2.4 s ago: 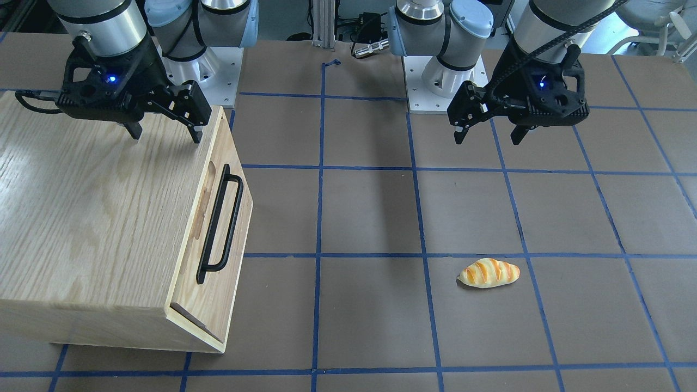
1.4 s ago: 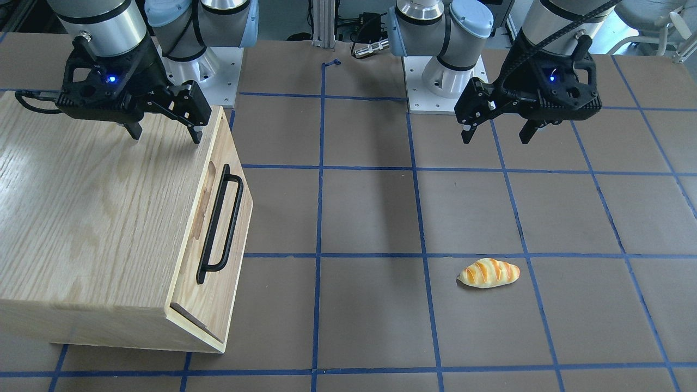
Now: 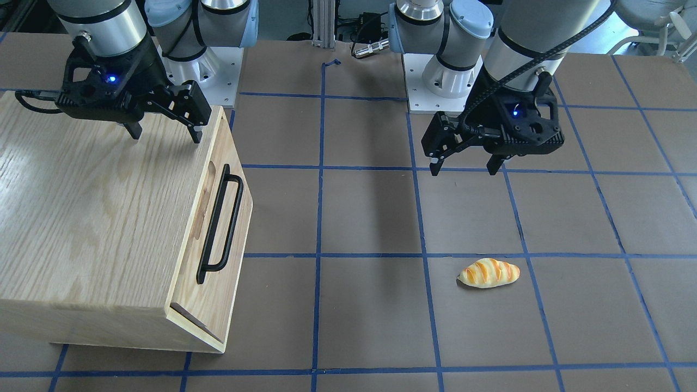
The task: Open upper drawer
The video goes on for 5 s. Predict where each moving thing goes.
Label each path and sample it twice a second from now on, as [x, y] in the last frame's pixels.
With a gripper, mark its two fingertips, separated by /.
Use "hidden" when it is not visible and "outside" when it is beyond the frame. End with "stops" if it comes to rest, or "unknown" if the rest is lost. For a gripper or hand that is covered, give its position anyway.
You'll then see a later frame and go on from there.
robot's left gripper: [486, 171]/[434, 173] [443, 189]/[391, 187] [405, 206]/[353, 204] [366, 221]/[313, 219] [330, 220]/[277, 217] [308, 221]/[255, 216] [291, 221]/[239, 213] [285, 221]/[233, 213] [281, 220]/[230, 212] [281, 220]/[230, 213] [285, 224]/[234, 217]

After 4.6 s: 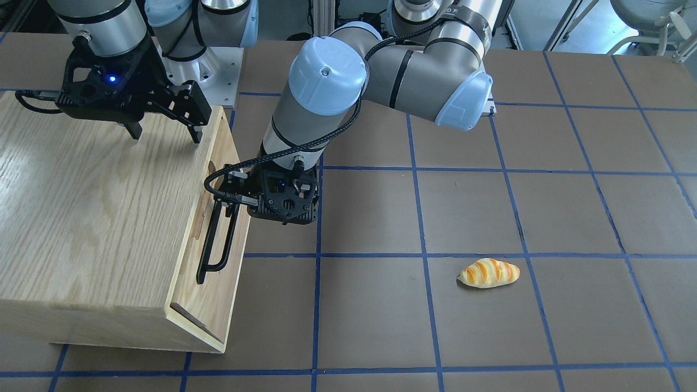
wooden drawer with black handle: [207, 222] [211, 223] [214, 223] [218, 223] [223, 224] [228, 224] [235, 225] [243, 226] [252, 226] [257, 227] [260, 228]
robot's left gripper: [282, 221]/[231, 214] [286, 224]/[236, 218] [296, 229]/[245, 223] [303, 229]/[251, 225] [309, 230]/[257, 227] [319, 231]/[267, 229] [337, 236]/[285, 237] [357, 241]/[305, 243] [376, 247]/[325, 251] [386, 247]/[335, 252] [395, 246]/[344, 252]

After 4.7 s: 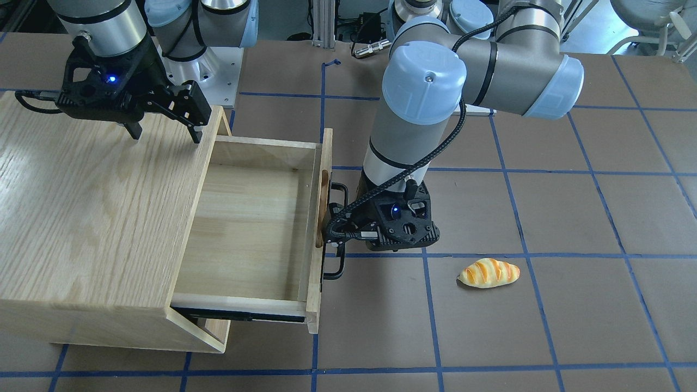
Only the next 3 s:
robot's left gripper: [392, 247]/[341, 253] [397, 239]/[346, 245] [417, 217]/[364, 223] [496, 205]/[441, 210] [548, 179]/[491, 182] [557, 173]/[501, 174] [549, 175]/[494, 173]

